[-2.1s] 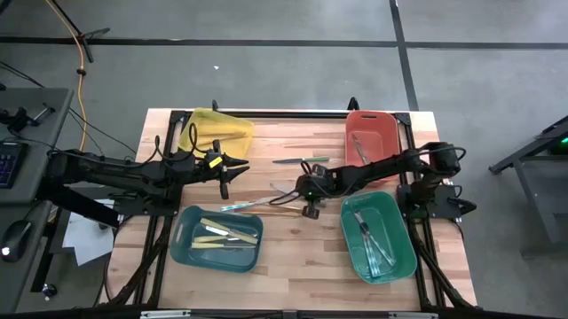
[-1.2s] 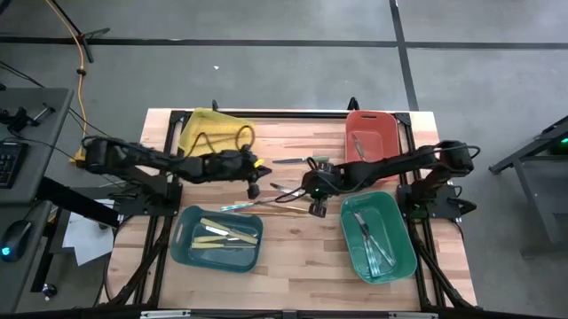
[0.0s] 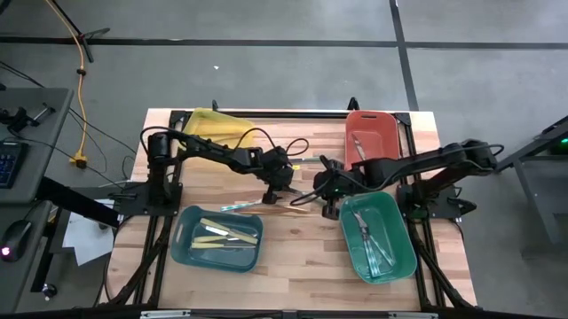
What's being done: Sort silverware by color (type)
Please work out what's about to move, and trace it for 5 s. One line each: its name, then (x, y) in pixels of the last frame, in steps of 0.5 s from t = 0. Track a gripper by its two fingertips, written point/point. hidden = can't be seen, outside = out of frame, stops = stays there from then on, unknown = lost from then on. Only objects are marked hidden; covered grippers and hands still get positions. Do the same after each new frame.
green-handled knife: (299, 194) (299, 193) (300, 192) (300, 191) (300, 191) (300, 190) (299, 183) (288, 167) (284, 144) (291, 125) (330, 120)
robot's left gripper: (286, 190)/(286, 190) (287, 189)/(287, 189) (286, 190)/(286, 190) (286, 190)/(286, 190) (286, 190)/(286, 190) (282, 183)/(282, 183) (274, 172)/(274, 172) (251, 171)/(251, 172) (243, 152)/(243, 152) stops
robot's right gripper: (316, 194)/(316, 194) (315, 197)/(315, 194) (323, 200)/(325, 191) (324, 202)/(327, 195) (327, 199)/(327, 199) (327, 200)/(327, 199) (326, 195)/(326, 195) (312, 180)/(312, 180) (292, 154)/(292, 154) (298, 132)/(298, 131) (336, 119)/(337, 118)

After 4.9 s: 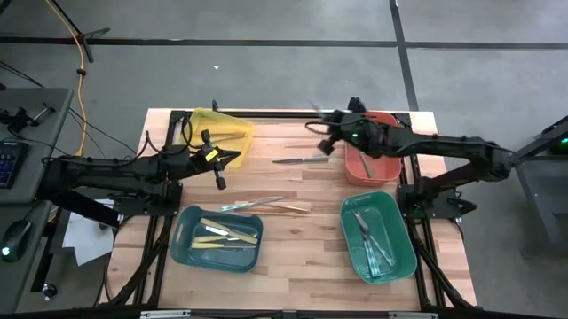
green-handled knife: (327, 121) (346, 114) (363, 121) (361, 152) (360, 156) stops
robot's right gripper: (322, 118)/(323, 118) (363, 123)/(363, 122) (381, 150)/(381, 150) (385, 165)/(385, 165) (381, 171)/(381, 170) (378, 171)/(378, 171) (377, 173)/(377, 172) (375, 173)/(377, 172) (373, 173)/(378, 171) (369, 149)/(375, 146) (324, 149)/(328, 146)

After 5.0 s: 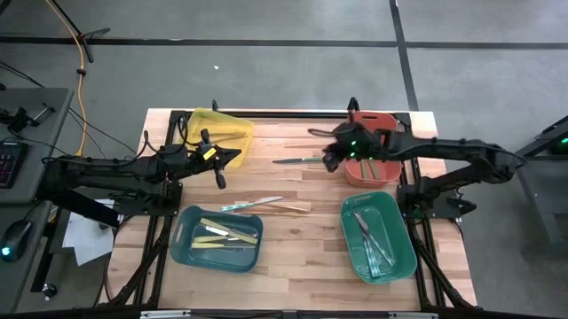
green-handled knife: (301, 160) (301, 160) (301, 162) (300, 167) (299, 172) (298, 175) stops
robot's left gripper: (241, 151)/(241, 151) (244, 153)/(244, 153) (259, 161)/(259, 161) (262, 161)/(262, 161) (264, 166)/(264, 166) (264, 156)/(264, 156) (260, 157)/(260, 157) (260, 157)/(260, 157) (259, 159)/(259, 159) (268, 165)/(268, 165) (280, 182)/(280, 182)
robot's right gripper: (324, 149)/(328, 146) (301, 162)/(301, 162) (307, 155)/(307, 155) (303, 160)/(303, 160) (299, 170)/(299, 170) (290, 156)/(290, 156) (283, 159)/(283, 159) (279, 165)/(279, 165) (277, 175)/(277, 175) (300, 150)/(300, 150) (318, 150)/(318, 150)

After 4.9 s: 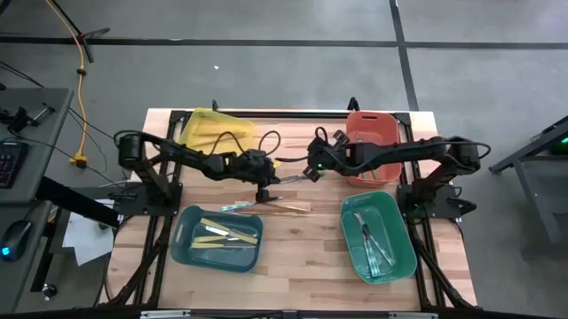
green-handled knife: (297, 178) (295, 178) (294, 178) (296, 176) (296, 176) (296, 176) (297, 175) (305, 175) (309, 175) stops
robot's left gripper: (279, 181)/(279, 181) (277, 181)/(277, 181) (275, 182)/(275, 182) (276, 181)/(276, 181) (276, 182)/(276, 182) (276, 182)/(276, 182) (276, 179)/(276, 179) (264, 175)/(264, 175) (267, 174)/(267, 174) (284, 171)/(284, 171) (292, 172)/(292, 172)
robot's right gripper: (314, 150)/(314, 150) (322, 155)/(322, 155) (322, 156)/(322, 156) (313, 169)/(314, 169) (312, 179)/(314, 170) (313, 177)/(314, 168) (315, 177)/(316, 176) (315, 177)/(315, 176) (314, 178)/(314, 178) (309, 174)/(309, 174) (303, 164)/(303, 164)

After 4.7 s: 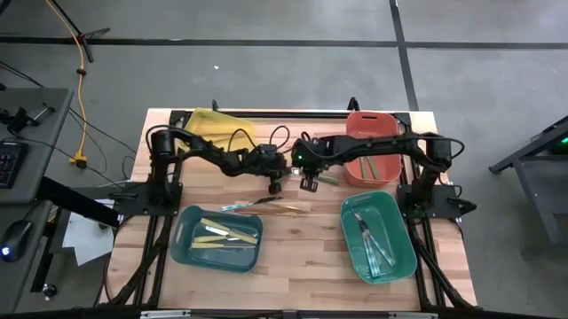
robot's left gripper: (290, 173)/(290, 173) (292, 172)/(292, 172) (293, 170)/(293, 170) (289, 174)/(289, 174) (277, 175)/(277, 175) (276, 175)/(276, 175) (276, 175)/(276, 175) (276, 175)/(276, 175) (276, 176)/(276, 176) (272, 176)/(272, 176) (268, 175)/(268, 175)
robot's right gripper: (305, 170)/(305, 170) (305, 158)/(305, 158) (306, 157)/(306, 157) (307, 156)/(307, 156) (319, 164)/(319, 164) (317, 178)/(319, 171) (323, 180)/(326, 171) (324, 186)/(326, 177) (327, 183)/(328, 181) (329, 181)/(329, 180) (324, 173)/(324, 173)

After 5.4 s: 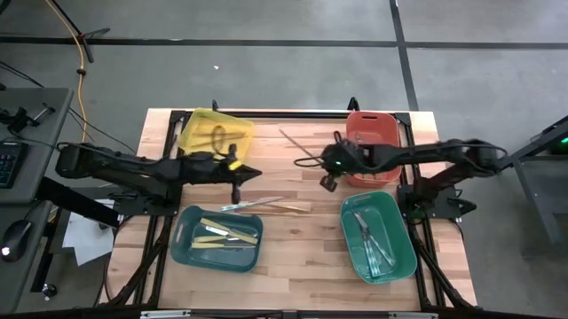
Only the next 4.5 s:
green-handled knife: (301, 148) (309, 136) (314, 129) (325, 124) (361, 116) (362, 135) (364, 148) (366, 156) stops
robot's left gripper: (263, 173)/(263, 173) (251, 162)/(251, 162) stops
robot's right gripper: (322, 166)/(322, 166) (319, 148)/(319, 148) (320, 148)/(320, 148) (327, 141)/(328, 141) (369, 147)/(369, 147) (379, 164)/(379, 164) (383, 174)/(384, 174) (381, 174)/(382, 174) (377, 174)/(379, 173) (379, 159)/(381, 157)

